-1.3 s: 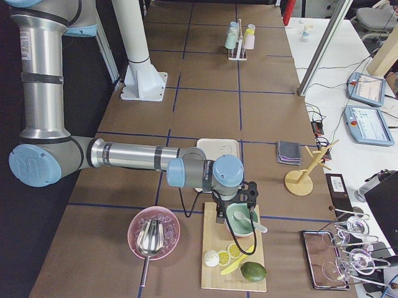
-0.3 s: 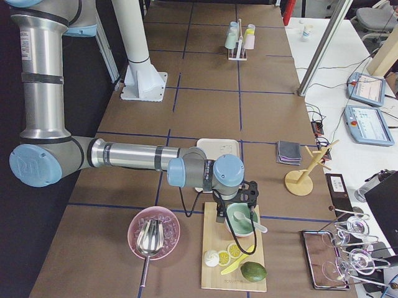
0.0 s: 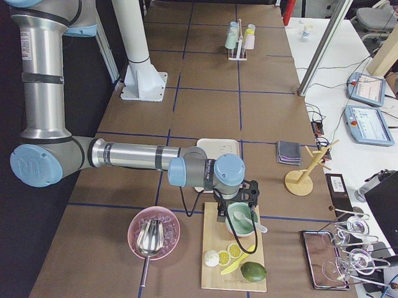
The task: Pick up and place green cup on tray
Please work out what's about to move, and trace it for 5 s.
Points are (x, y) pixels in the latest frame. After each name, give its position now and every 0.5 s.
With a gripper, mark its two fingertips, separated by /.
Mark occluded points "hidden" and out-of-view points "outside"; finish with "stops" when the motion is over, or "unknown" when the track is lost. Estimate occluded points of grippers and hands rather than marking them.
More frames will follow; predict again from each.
robot's right gripper: (224, 193)/(221, 216) (225, 191)/(223, 214) (230, 183)/(229, 205) (229, 179)/(226, 200) (219, 175)/(216, 194) (211, 175)/(209, 193) (208, 179)/(205, 196) (207, 180)/(205, 197) (206, 183)/(204, 196) (206, 184)/(204, 195) (205, 187)/(203, 196)

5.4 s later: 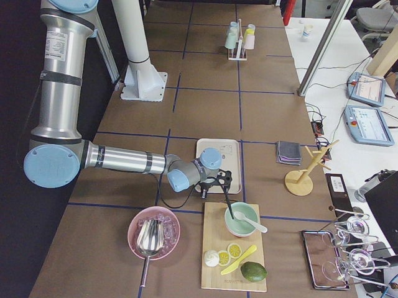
cream rectangular tray: (218, 166) (222, 164) (228, 154) (235, 137) (242, 120) (238, 106) (231, 91) (224, 85) (219, 86) (217, 87) (216, 88)
robot's right gripper: (204, 188)/(203, 195) (204, 190)/(204, 191) (210, 184)/(210, 185) (215, 169)/(215, 170) (227, 145)/(227, 146) (228, 117)/(228, 118) (217, 104)/(217, 104) (208, 100)/(208, 101) (204, 101)/(204, 101) (203, 100)/(202, 101) (204, 93)/(203, 103)

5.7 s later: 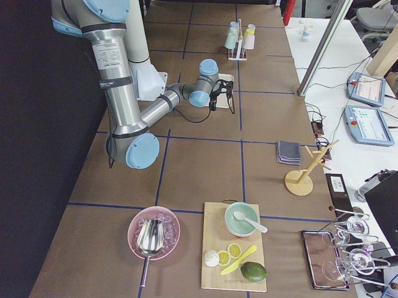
robot's left gripper: outside outside outside outside outside/(226, 4) (234, 2)/(223, 10) (233, 11)/(222, 16) (232, 19)/(223, 18) (230, 29)/(221, 25) (230, 34)/(222, 28) (229, 40)/(221, 34)
robot's right gripper: (217, 96)/(214, 110) (222, 104)/(221, 118) (225, 118)/(225, 133) (224, 135)/(226, 152) (223, 154)/(226, 172) (222, 159)/(225, 177) (221, 161)/(224, 179) (221, 162)/(223, 181) stops

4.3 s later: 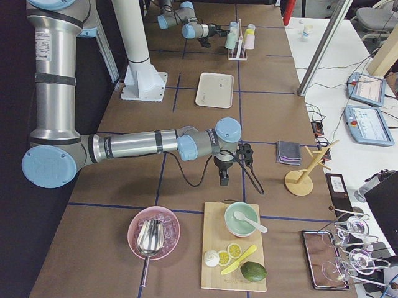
robot's left gripper: (230, 32)/(222, 27) (230, 38)/(222, 32) (229, 42)/(221, 36) (231, 45)/(223, 39) (234, 45)/(226, 39) (235, 45)/(227, 39) (236, 44)/(228, 38) (236, 45)/(228, 40) (237, 45)/(229, 39) (239, 43)/(231, 37) (239, 41)/(233, 37)

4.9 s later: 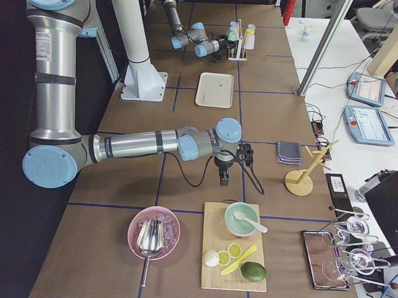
pale green cup: (232, 39) (232, 37) (232, 34) (233, 31) (234, 23) (234, 11) (230, 21) (226, 30) (224, 39) (223, 47) (222, 54)
robot's left gripper: (239, 41)/(233, 37) (239, 38)/(233, 34) (239, 37)/(233, 33) (239, 33)/(234, 29) (241, 25)/(235, 22) (242, 13)/(236, 12) (237, 19)/(230, 22) (232, 28)/(224, 35) (229, 40)/(222, 47) (228, 51)/(222, 58) (227, 58)/(222, 64)

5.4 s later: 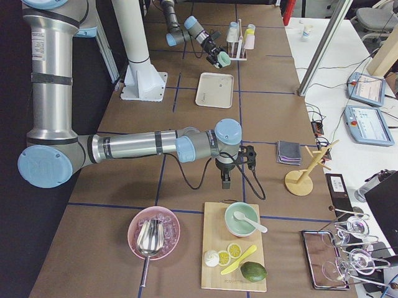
pale green cup: (223, 60) (223, 64) (223, 69) (223, 74) (223, 76) (223, 77) (222, 79) (222, 81) stops
robot's left gripper: (228, 63)/(222, 68) (228, 68)/(223, 73) (227, 73)/(222, 78) (228, 77)/(223, 82) (228, 79)/(223, 84) (228, 81)/(222, 86) (228, 81)/(222, 86) (228, 80)/(221, 86) (227, 78)/(219, 86) (227, 71)/(218, 78) (233, 56)/(224, 64)

